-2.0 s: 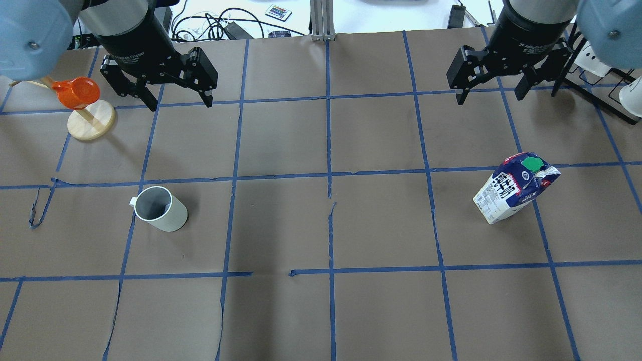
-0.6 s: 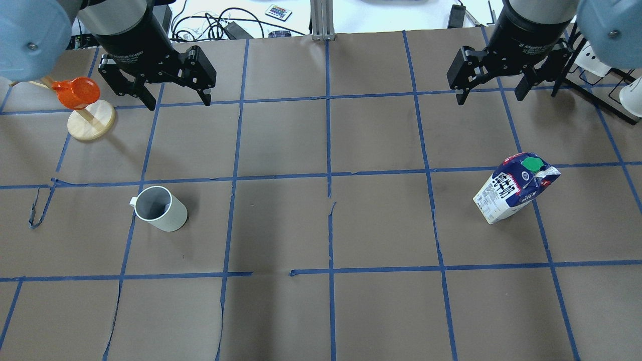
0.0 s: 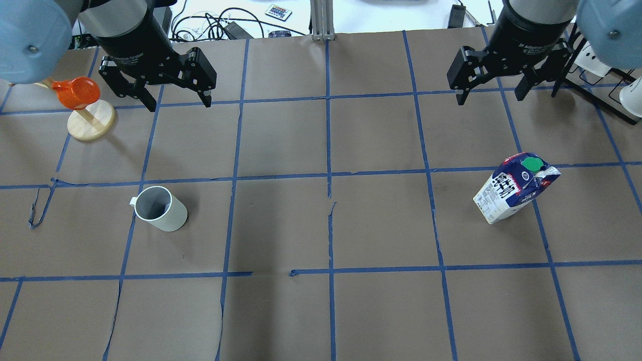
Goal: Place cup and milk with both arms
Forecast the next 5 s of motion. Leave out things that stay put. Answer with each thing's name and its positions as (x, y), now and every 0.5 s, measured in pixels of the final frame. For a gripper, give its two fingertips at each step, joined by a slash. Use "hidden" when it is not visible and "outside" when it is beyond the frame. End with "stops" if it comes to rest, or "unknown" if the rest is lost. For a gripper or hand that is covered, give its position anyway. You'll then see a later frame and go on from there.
robot's left gripper: (157, 108)/(207, 103) (156, 108)/(206, 103) (156, 108)/(206, 103) (156, 108)/(206, 103) (156, 108)/(206, 103) (155, 108)/(205, 103) (155, 108)/(205, 102) (155, 108)/(205, 102) (155, 108)/(205, 102) (154, 109)/(204, 103) (141, 118)/(190, 110)
robot's right gripper: (461, 100)/(516, 97) (462, 101)/(516, 97) (464, 101)/(518, 97) (464, 101)/(519, 97) (464, 100)/(519, 96) (463, 97)/(518, 94) (464, 98)/(519, 95) (456, 91)/(508, 89) (452, 88)/(504, 87) (456, 102)/(506, 101) (484, 114)/(532, 113)

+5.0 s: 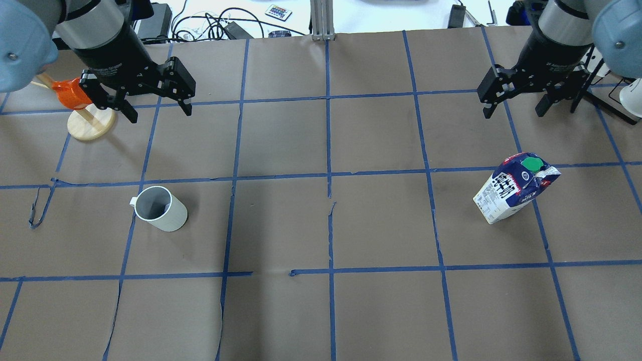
white mug: (159, 209) (159, 209) (159, 209) (159, 209) (159, 209) (170, 191) (225, 179) (275, 183) (306, 195) (332, 207) (331, 210)
robot's left gripper: (138, 120)/(187, 112) (117, 169)/(160, 148) (106, 208)/(143, 186) (118, 225)/(150, 205) (135, 217)/(139, 215) (145, 196)/(146, 195) (204, 180)/(205, 179) (275, 192)/(276, 190) (311, 204)/(312, 203) (321, 210)/(322, 209) (317, 200)/(329, 180)
robot's right gripper: (487, 114)/(535, 113) (509, 116)/(560, 111) (518, 116)/(569, 111) (519, 114)/(569, 109) (518, 114)/(568, 109) (511, 125)/(559, 118) (505, 157)/(549, 147) (508, 173)/(551, 160) (510, 176)/(551, 164) (507, 175)/(545, 164) (508, 170)/(545, 159)

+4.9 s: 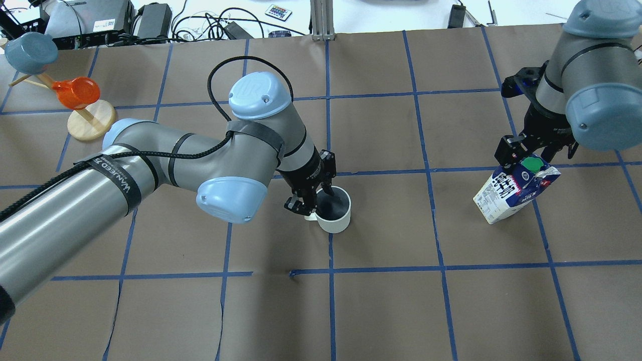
blue and white milk carton: (515, 188) (515, 188) (516, 188) (514, 161) (477, 146) (415, 142) (388, 161) (381, 174) (379, 180) (376, 187) (374, 192)
robot's left gripper: (319, 206)/(327, 193) (283, 153)/(305, 118) (225, 126)/(259, 93) (168, 117)/(214, 95) (158, 107)/(208, 103) (158, 104)/(206, 107) (155, 108)/(204, 110) stops
robot's right gripper: (508, 171)/(544, 160) (509, 174)/(544, 164) (514, 176)/(538, 169) (523, 159)/(540, 155) (488, 117)/(505, 116) (416, 123)/(433, 125) (387, 142)/(403, 144) (377, 158)/(394, 159) (369, 170)/(386, 171) (369, 177)/(386, 177) (358, 168)/(400, 169)

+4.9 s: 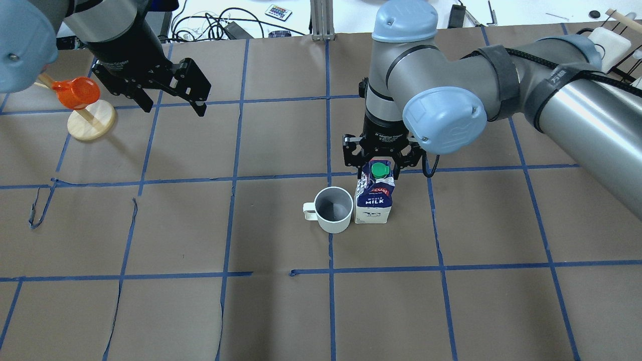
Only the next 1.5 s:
robot's right gripper: (360, 173)/(396, 174) (374, 131)/(421, 134) (424, 107)/(475, 112) (445, 99)/(499, 100)

